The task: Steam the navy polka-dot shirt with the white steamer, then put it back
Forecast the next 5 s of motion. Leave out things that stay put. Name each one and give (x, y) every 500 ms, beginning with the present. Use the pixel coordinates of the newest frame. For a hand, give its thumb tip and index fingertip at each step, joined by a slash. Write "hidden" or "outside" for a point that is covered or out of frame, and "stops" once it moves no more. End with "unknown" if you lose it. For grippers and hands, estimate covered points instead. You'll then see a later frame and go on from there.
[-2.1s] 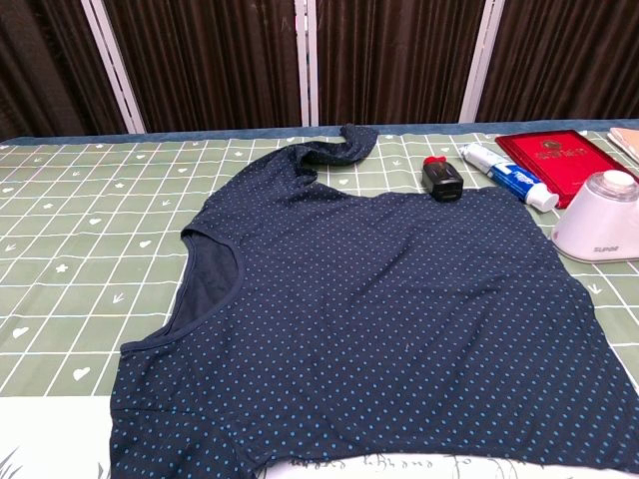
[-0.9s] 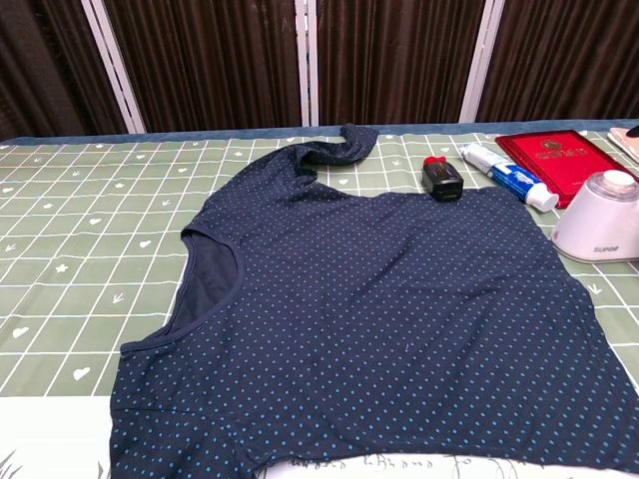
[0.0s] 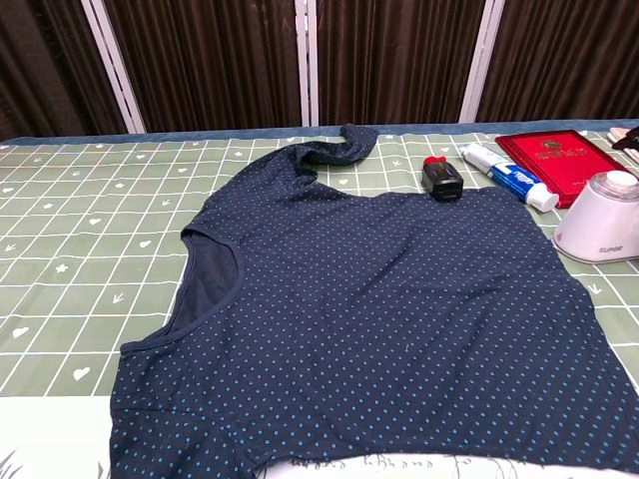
white handheld steamer: (613, 220) (609, 217) (600, 214) (611, 167) (530, 214) (458, 343) (463, 346) (500, 317) (520, 307) (496, 358) (491, 380)
right robot hand: (637, 188)/(612, 148) (637, 201)/(598, 151) (635, 215)/(614, 179) (637, 165)/(632, 139) (575, 202)/(534, 167) (502, 309)/(453, 286) (508, 316)/(458, 293) (544, 295)/(501, 271) (565, 289)/(524, 264) (545, 332)/(497, 307) (546, 351)/(494, 326)

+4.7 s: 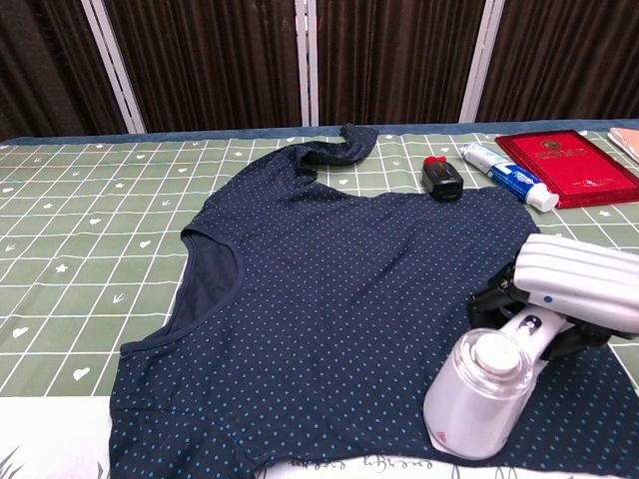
white handheld steamer: (488, 386) (499, 365) (535, 299) (505, 312) (447, 350) (465, 341) (527, 261) (588, 196) (626, 207) (633, 228) (633, 228)
right robot hand: (542, 357)/(489, 332) (552, 339)/(504, 313) (579, 288)/(541, 260) (544, 299)/(507, 271) (493, 331)/(451, 302) (512, 325)/(469, 295) (575, 255)/(542, 222) (629, 198)/(611, 161) (637, 197)/(636, 153) (637, 205)/(631, 149) outside

